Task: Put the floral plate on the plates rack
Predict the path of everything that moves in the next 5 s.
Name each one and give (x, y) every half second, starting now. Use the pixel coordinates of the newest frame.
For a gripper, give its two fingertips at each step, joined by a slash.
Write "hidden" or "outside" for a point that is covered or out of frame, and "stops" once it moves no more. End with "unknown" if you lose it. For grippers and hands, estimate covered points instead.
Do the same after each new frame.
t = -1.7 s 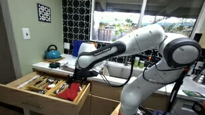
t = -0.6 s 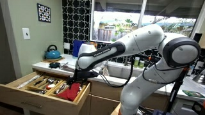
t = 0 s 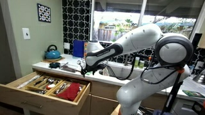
gripper: (92, 75)/(84, 77) (107, 67)/(100, 70) (108, 66)/(101, 69) (110, 68)/(103, 70) (110, 70)/(103, 71) (110, 70)/(104, 71) (110, 70)/(103, 71) (110, 72)/(103, 73) (108, 73)/(101, 74) stops

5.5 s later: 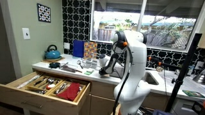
floral plate: (106, 73) (106, 73) (106, 73) (106, 73) (106, 73) (107, 73) (111, 74) (115, 73) (117, 72) (117, 69) (117, 62)
gripper: (108, 74)/(102, 75) (108, 75)/(103, 76) (107, 75)/(104, 76) (106, 75)/(104, 76) (105, 75)/(105, 75) (105, 75)/(105, 75) (109, 73)/(109, 73) (112, 70)/(112, 70) (113, 68)/(113, 68) (113, 66)/(113, 66) (114, 58)/(114, 59)

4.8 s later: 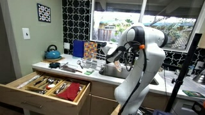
floral plate: (118, 65) (115, 58) (110, 57) (105, 57) (100, 56) (98, 55) (95, 54) (92, 54) stops
gripper: (114, 62)/(114, 62) (112, 54)/(112, 54) (106, 51)/(106, 51) (101, 52)/(100, 52) (100, 53)/(100, 53) (99, 50)/(99, 50) (96, 49)/(96, 48) (94, 48)/(93, 48) (92, 49)/(91, 49) stops

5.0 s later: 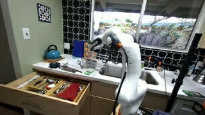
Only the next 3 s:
gripper: (92, 50)/(91, 50) (94, 51)/(90, 49) (95, 50)/(89, 48) (95, 50)/(89, 48) (96, 49)/(90, 47) (97, 48)/(92, 46) (102, 46)/(96, 44)

